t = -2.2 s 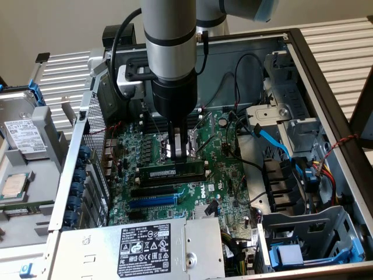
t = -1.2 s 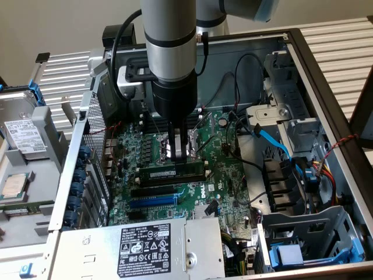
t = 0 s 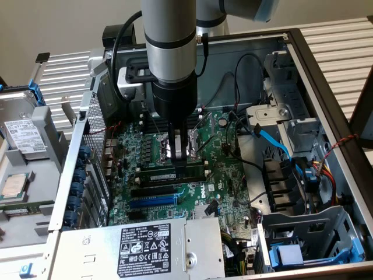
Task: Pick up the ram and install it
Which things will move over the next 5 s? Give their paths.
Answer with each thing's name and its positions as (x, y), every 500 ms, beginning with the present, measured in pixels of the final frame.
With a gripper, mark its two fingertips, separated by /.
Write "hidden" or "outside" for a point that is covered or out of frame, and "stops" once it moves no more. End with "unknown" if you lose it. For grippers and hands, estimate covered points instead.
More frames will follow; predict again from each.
black robot gripper: (181, 173)/(180, 167) (179, 171)/(179, 166) (178, 169)/(178, 164) (177, 167)/(177, 163) (176, 165)/(176, 162) stops

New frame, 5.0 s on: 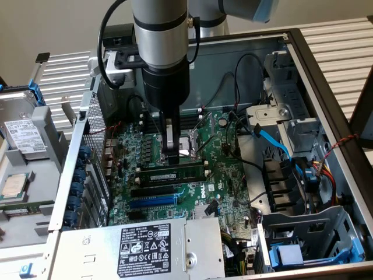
black robot gripper: (174, 164)/(174, 162) (173, 166)/(173, 164) (173, 167)/(173, 165) (173, 168)/(173, 166) (173, 169)/(173, 167) stops

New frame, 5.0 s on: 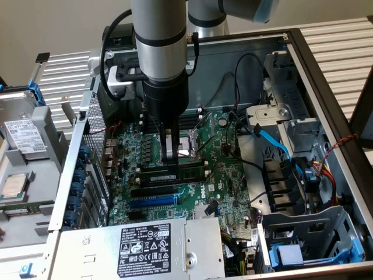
black robot gripper: (173, 172)/(173, 170) (172, 173)/(172, 170) (172, 173)/(172, 171) (172, 173)/(172, 171) (172, 172)/(172, 170) (171, 168)/(171, 166) (171, 166)/(171, 163) (171, 165)/(171, 163) stops

